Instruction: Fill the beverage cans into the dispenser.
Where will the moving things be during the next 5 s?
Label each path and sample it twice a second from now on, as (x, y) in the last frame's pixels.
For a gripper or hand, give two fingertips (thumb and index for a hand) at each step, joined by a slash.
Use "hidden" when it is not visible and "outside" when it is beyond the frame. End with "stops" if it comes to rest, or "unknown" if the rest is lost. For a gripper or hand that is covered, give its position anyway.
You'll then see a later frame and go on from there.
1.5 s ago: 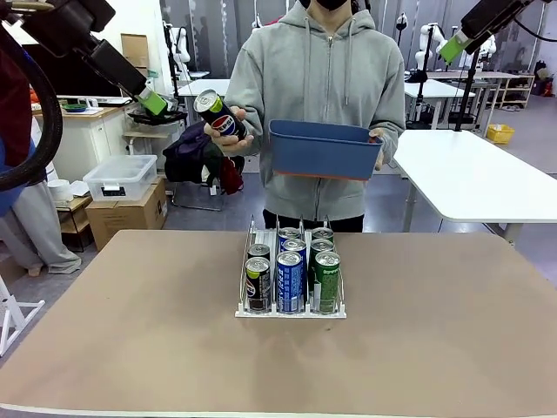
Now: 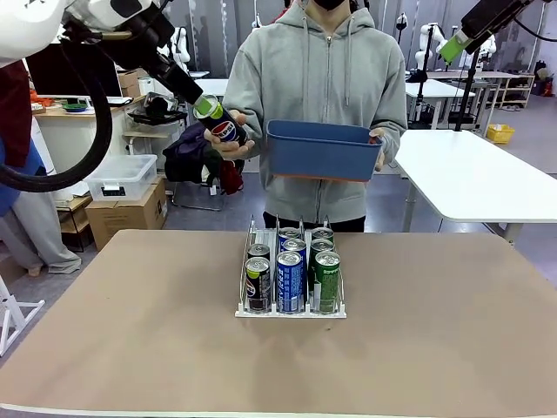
black Pepsi can: (220, 120) (221, 119) (221, 118) (220, 118) (218, 118) (218, 119) (218, 119) (215, 120) (211, 122) (213, 149) (218, 193)
hand on the left: (242, 119)/(218, 140) (242, 117)/(217, 138) (241, 116)/(217, 137) (239, 115)/(215, 136) (237, 115)/(213, 137) (237, 116)/(213, 137) (237, 117)/(213, 138) (234, 119)/(210, 139) (230, 121)/(205, 141) (237, 129)/(218, 147) (250, 142)/(243, 156)
robot's left gripper: (206, 113)/(182, 92) (212, 109)/(189, 89) (215, 113)/(192, 93) (218, 121)/(195, 103) (224, 125)/(202, 110) (226, 127)/(204, 112) (225, 127)/(211, 118) (215, 125)/(214, 124) (214, 129)/(202, 122) (227, 188)/(225, 188) (221, 197)/(208, 199)

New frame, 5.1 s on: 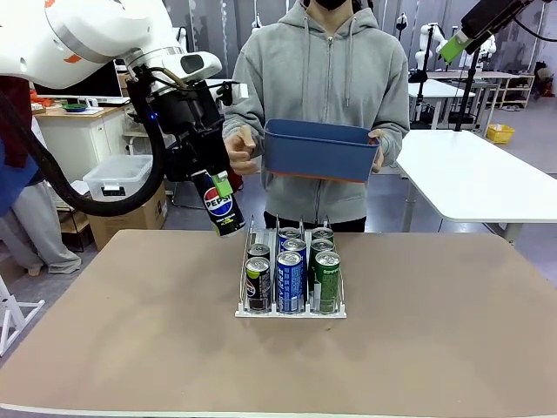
black Pepsi can: (218, 202) (218, 203) (218, 202) (216, 189) (219, 190) (233, 239) (243, 265) (244, 269) (250, 294) (257, 304) (257, 303)
blue plastic bin: (320, 151) (322, 148) (343, 152) (380, 162) (378, 164) (345, 164) (346, 163) (346, 162) (338, 160) (321, 160) (319, 159)
hand on the left: (252, 145)/(248, 158) (264, 143)/(262, 153) (285, 140)/(288, 155) (315, 138)/(321, 165) (317, 139)/(319, 172) (292, 136)/(290, 173) (295, 137)/(293, 174) (296, 137)/(294, 174) (289, 138)/(285, 172) (273, 141)/(270, 173) (271, 141)/(268, 173)
hand on the right: (369, 134)/(377, 165) (371, 132)/(379, 164) (388, 135)/(395, 165) (417, 142)/(422, 168) (417, 146)/(420, 171) (390, 148)/(399, 177) (391, 146)/(402, 175) (390, 143)/(402, 172) (382, 141)/(392, 171) (363, 138)/(375, 167) (360, 138)/(372, 167)
robot's left gripper: (224, 197)/(211, 199) (225, 199)/(212, 200) (225, 199)/(212, 200) (226, 186)/(210, 186) (222, 181)/(202, 174) (244, 242)/(224, 231) (252, 266)/(232, 255) (256, 274)/(235, 260) (261, 301)/(240, 283) (270, 312)/(251, 293) (271, 315)/(252, 296)

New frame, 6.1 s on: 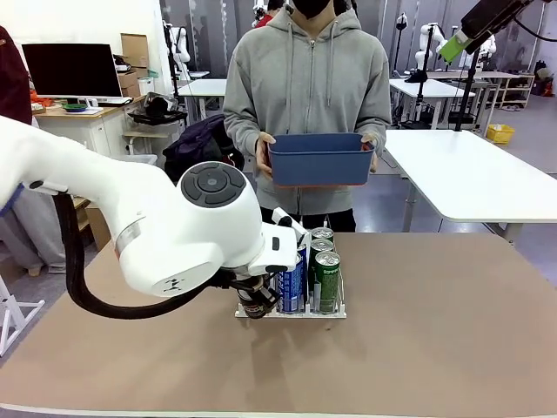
black Pepsi can: (252, 296) (255, 286) (260, 280) (263, 275) (257, 274) (253, 274) (254, 275) (254, 277) stops
robot's left gripper: (262, 306)/(245, 287) (265, 295)/(247, 278) (270, 284)/(252, 269) (276, 274)/(257, 260) (263, 271)/(245, 258) (263, 273)/(244, 261) (262, 272)/(242, 262) (261, 271)/(240, 264) (268, 270)/(236, 260) (260, 255)/(224, 246) (256, 232)/(218, 224)

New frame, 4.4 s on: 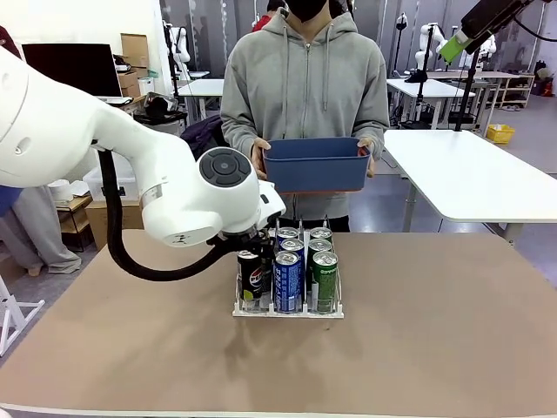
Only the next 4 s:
robot's left gripper: (262, 260)/(227, 250) (255, 235)/(218, 227) (266, 227)/(228, 218) (260, 227)/(223, 218) (260, 226)/(223, 218) (240, 180)/(207, 176) (217, 127)/(187, 129) (200, 105)/(173, 107) (194, 75)/(169, 81)

